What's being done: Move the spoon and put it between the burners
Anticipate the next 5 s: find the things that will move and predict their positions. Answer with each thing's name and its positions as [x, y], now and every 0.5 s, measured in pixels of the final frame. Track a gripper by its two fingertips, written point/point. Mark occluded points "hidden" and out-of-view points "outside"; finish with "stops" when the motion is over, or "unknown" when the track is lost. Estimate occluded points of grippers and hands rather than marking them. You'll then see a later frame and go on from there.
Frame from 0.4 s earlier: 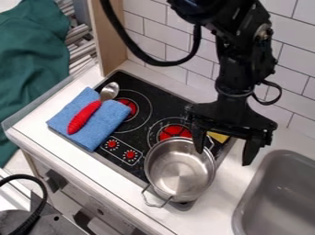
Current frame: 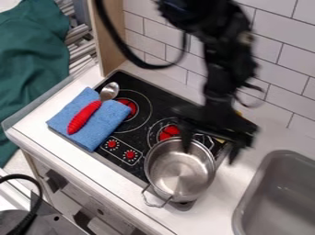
black robot gripper: [186, 152]/[230, 164] [149, 138]/[188, 150] [111, 125]/[146, 136] [74, 112]/[103, 122] [71, 114]/[95, 123] [78, 117]/[95, 123] [76, 118]/[102, 125] [75, 120]/[103, 127] [72, 116]/[101, 123] [74, 116]/[97, 122] [76, 117]/[92, 121]

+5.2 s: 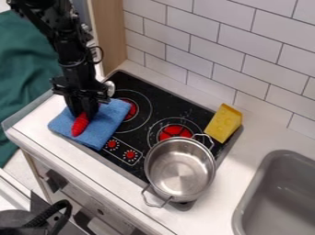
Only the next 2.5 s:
red-handled spoon: [93, 109] [93, 109] [93, 109] [99, 97] [110, 77] [142, 88]
black robot gripper: [77, 117]/[90, 120] [75, 118]/[92, 122] [75, 119]/[92, 123] [82, 107]/[97, 111] [92, 87]/[108, 91] [126, 96]/[142, 100]

